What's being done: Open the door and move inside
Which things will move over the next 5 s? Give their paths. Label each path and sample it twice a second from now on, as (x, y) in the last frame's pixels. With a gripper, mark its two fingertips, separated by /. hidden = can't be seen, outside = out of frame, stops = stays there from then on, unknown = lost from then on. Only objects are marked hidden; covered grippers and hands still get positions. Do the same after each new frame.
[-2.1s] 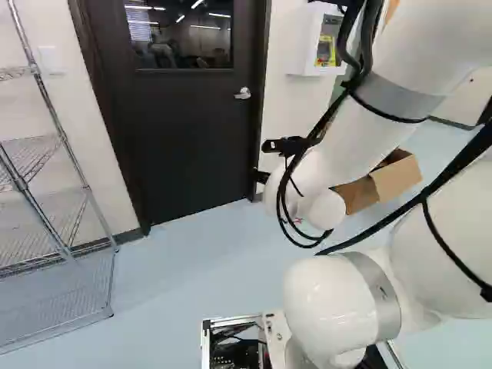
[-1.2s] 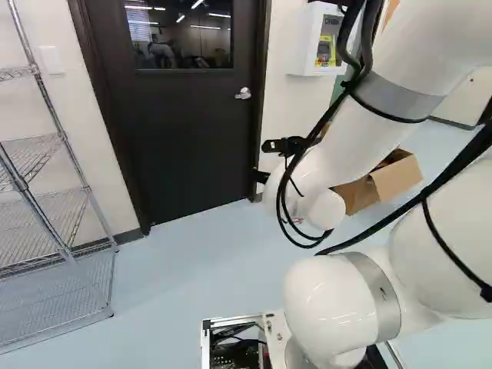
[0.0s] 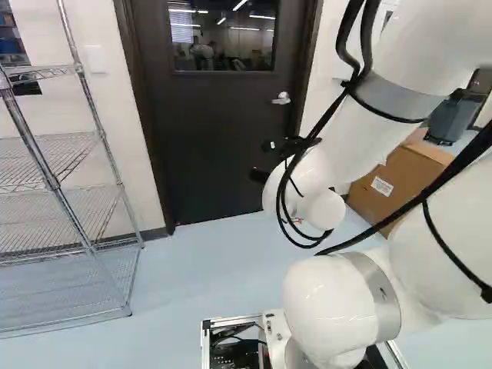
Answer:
dark door with window: (221, 101) (223, 107) (224, 113) (223, 115) stops
robot's right gripper: (255, 167)/(288, 166) (255, 167)/(288, 166) (255, 167)/(288, 166) (255, 167)/(288, 166) (255, 167)/(288, 166) (254, 164)/(287, 162) (256, 152)/(288, 151) (260, 139)/(293, 139) (267, 126)/(299, 128) (275, 115)/(307, 117) (278, 104)/(310, 103)

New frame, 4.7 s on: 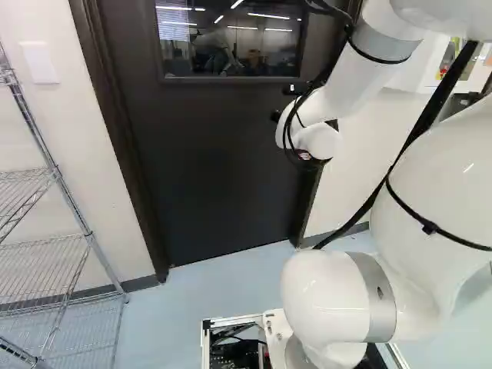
robot's right gripper: (276, 110)/(308, 111) (278, 101)/(310, 98) (274, 100)/(305, 93) (273, 100)/(303, 92) (274, 105)/(303, 98) (273, 113)/(301, 107) (271, 120)/(299, 114) (270, 128)/(297, 122) (270, 135)/(296, 130) (269, 142)/(295, 138) (270, 143)/(296, 139)

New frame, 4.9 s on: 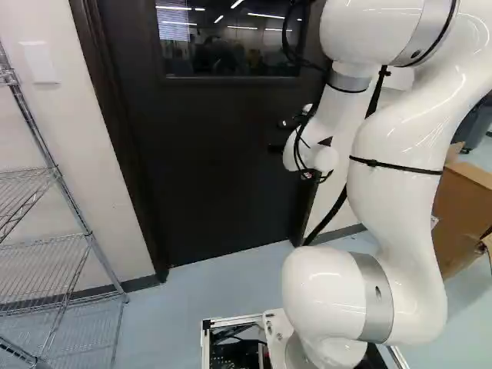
robot's right gripper: (270, 144)/(295, 139) (272, 139)/(299, 134) (276, 133)/(303, 128) (278, 126)/(307, 121) (278, 118)/(307, 112) (274, 108)/(303, 101) (273, 106)/(302, 99) (274, 112)/(301, 106) (274, 119)/(301, 113) (274, 126)/(300, 121) (271, 133)/(297, 128)

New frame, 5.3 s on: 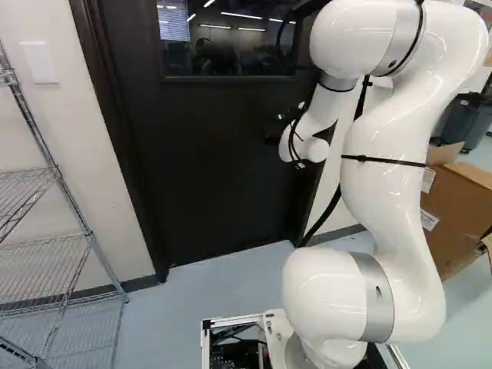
dark door with window: (220, 118) (216, 118) (211, 116) (203, 115) (200, 114) (196, 113) stops
robot's right gripper: (266, 135)/(290, 130) (258, 135)/(280, 130) (250, 133)/(272, 127) (239, 132)/(260, 124) (229, 131)/(248, 122) (221, 130)/(240, 120) (225, 129)/(244, 120) (234, 130)/(253, 121) (241, 132)/(261, 123) (246, 134)/(266, 126) (250, 137)/(272, 129)

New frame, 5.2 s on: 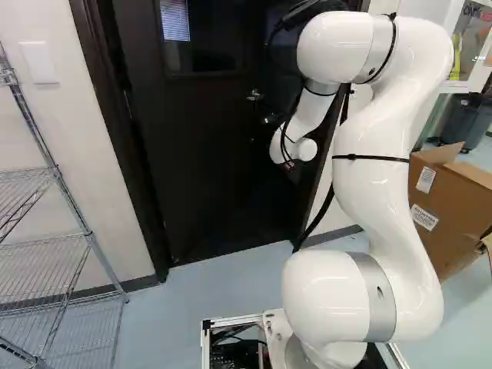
dark door with window: (194, 112) (194, 112) (194, 112) (194, 112) (194, 112) (192, 113) (187, 113) (191, 115) (198, 117) (202, 121) (197, 127)
robot's right gripper: (252, 139)/(274, 131) (257, 143)/(281, 137) (261, 147)/(287, 142) (265, 152)/(293, 149) (270, 157)/(300, 156) (272, 161)/(303, 160) stops

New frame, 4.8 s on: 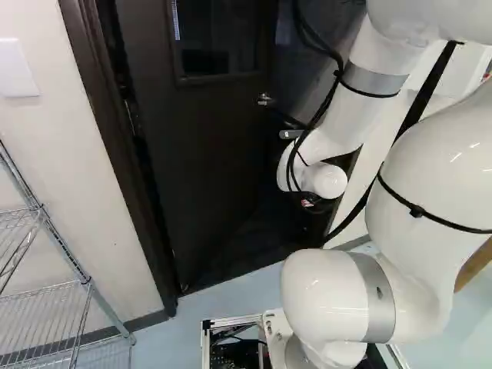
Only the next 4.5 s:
dark door with window: (202, 124) (190, 131) (170, 141) (161, 147) stops
robot's right gripper: (272, 161)/(303, 160) (272, 161)/(303, 160) (272, 161)/(303, 160) (272, 161)/(303, 160) (272, 161)/(303, 160) (268, 160)/(298, 159) (262, 159)/(292, 158) (257, 158)/(286, 157) (252, 157)/(282, 157) (247, 156)/(276, 157)

